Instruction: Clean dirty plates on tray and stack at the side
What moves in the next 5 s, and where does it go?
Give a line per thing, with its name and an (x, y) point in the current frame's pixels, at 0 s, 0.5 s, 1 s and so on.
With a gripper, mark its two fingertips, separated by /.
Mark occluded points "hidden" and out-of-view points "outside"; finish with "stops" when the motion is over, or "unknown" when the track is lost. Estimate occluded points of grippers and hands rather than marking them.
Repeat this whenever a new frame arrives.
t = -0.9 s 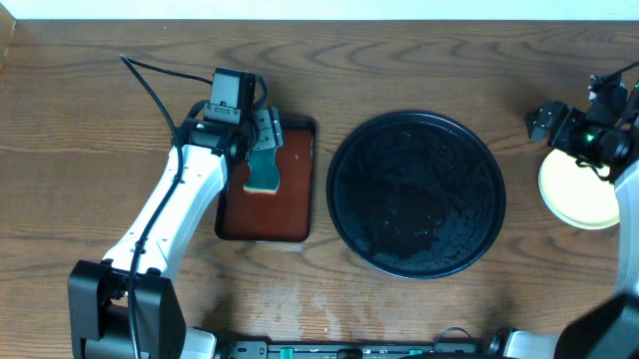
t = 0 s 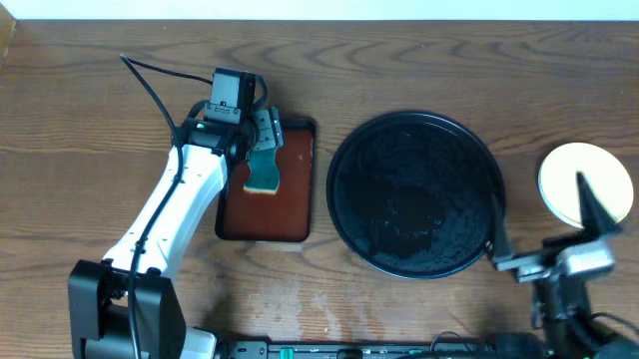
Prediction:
robot's left gripper: (236, 131)/(273, 125) (236, 131)/(273, 125) (236, 131)/(273, 125) (236, 131)/(273, 125) (236, 131)/(273, 125) (232, 131)/(270, 125) (160, 148)/(206, 137) (149, 234)/(192, 223) (142, 199)/(185, 193) (160, 193)/(197, 187) (176, 203)/(211, 195)
robot's right gripper: (493, 195)/(572, 177) (474, 198)/(542, 187) (466, 208)/(523, 199) stops

